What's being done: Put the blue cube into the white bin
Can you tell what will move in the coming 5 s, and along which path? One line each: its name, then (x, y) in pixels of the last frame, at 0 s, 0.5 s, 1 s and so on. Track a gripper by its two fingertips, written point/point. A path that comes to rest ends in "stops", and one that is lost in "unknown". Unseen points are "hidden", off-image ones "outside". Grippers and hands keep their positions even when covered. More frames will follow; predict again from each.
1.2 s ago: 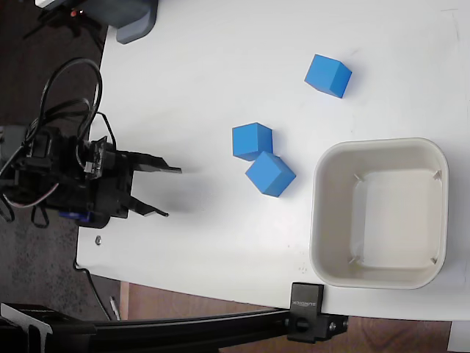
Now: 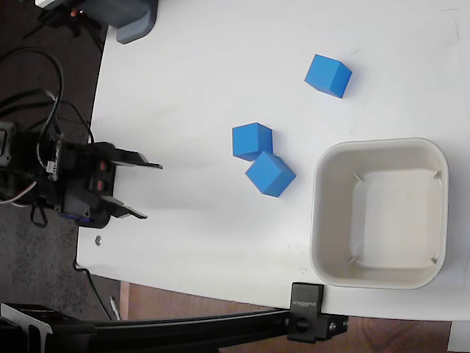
blue cube: (252, 141) (252, 141) (252, 141) (252, 141) (252, 141) (252, 141) (252, 140) (251, 139) (251, 137) (268, 155) (285, 174)
black robot gripper: (162, 167)/(147, 217) (194, 115)/(185, 167) (226, 101)/(218, 149) (233, 104)/(227, 151) (242, 111)/(236, 158) (249, 113)/(243, 159) (252, 116)/(248, 160) (253, 118)/(252, 157) (255, 121)/(256, 154) (272, 135)/(274, 176) (290, 150)/(292, 199)

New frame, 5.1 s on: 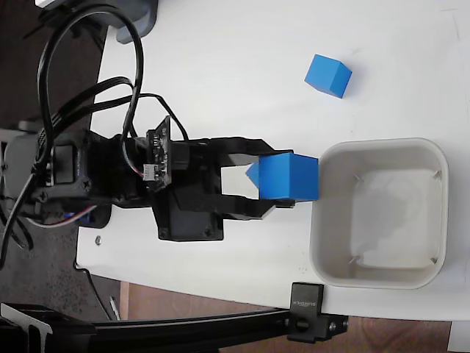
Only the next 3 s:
blue cube: (289, 177) (371, 201) (390, 217) stops
black robot gripper: (293, 153)/(295, 204) (348, 164)/(344, 231) (284, 158)/(276, 224) (182, 169)/(169, 217) (180, 167)/(166, 213) (179, 169)/(164, 214) (178, 171)/(164, 215)

